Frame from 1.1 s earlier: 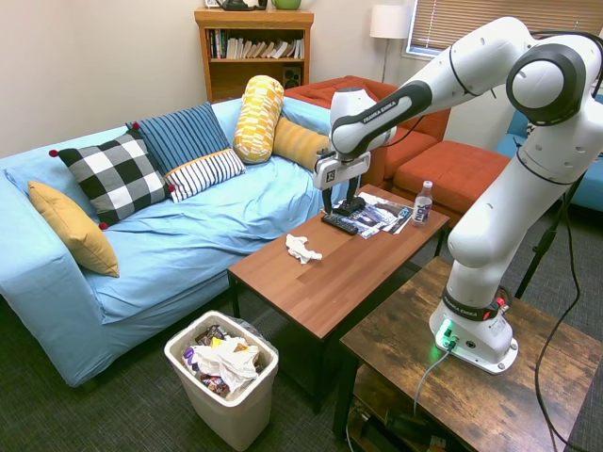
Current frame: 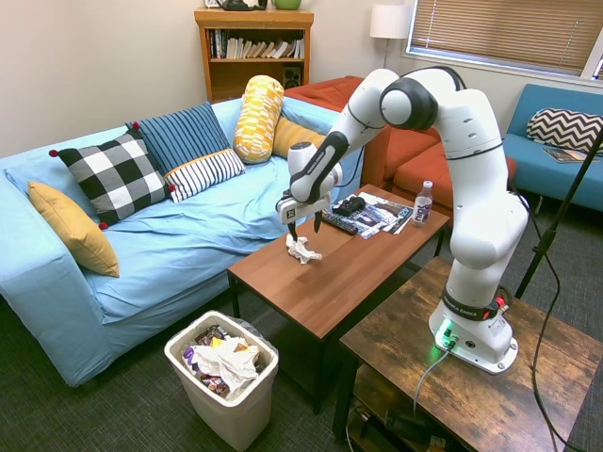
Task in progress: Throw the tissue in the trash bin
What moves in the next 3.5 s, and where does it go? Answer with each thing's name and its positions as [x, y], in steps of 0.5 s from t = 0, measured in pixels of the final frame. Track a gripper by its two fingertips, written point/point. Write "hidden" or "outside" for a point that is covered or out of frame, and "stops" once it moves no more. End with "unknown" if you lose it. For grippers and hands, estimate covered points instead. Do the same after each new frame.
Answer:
crumpled white tissue: [301, 250] [302, 250] [302, 250] [300, 247] [298, 244] [293, 252] [271, 300] [254, 339]
robot gripper: [296, 241]/[317, 233] [291, 251]/[312, 242] [291, 256]/[311, 248] [292, 252]/[307, 246] [294, 247]/[302, 244] [290, 254]/[293, 252] [263, 304]/[267, 301] [241, 344]/[246, 340]

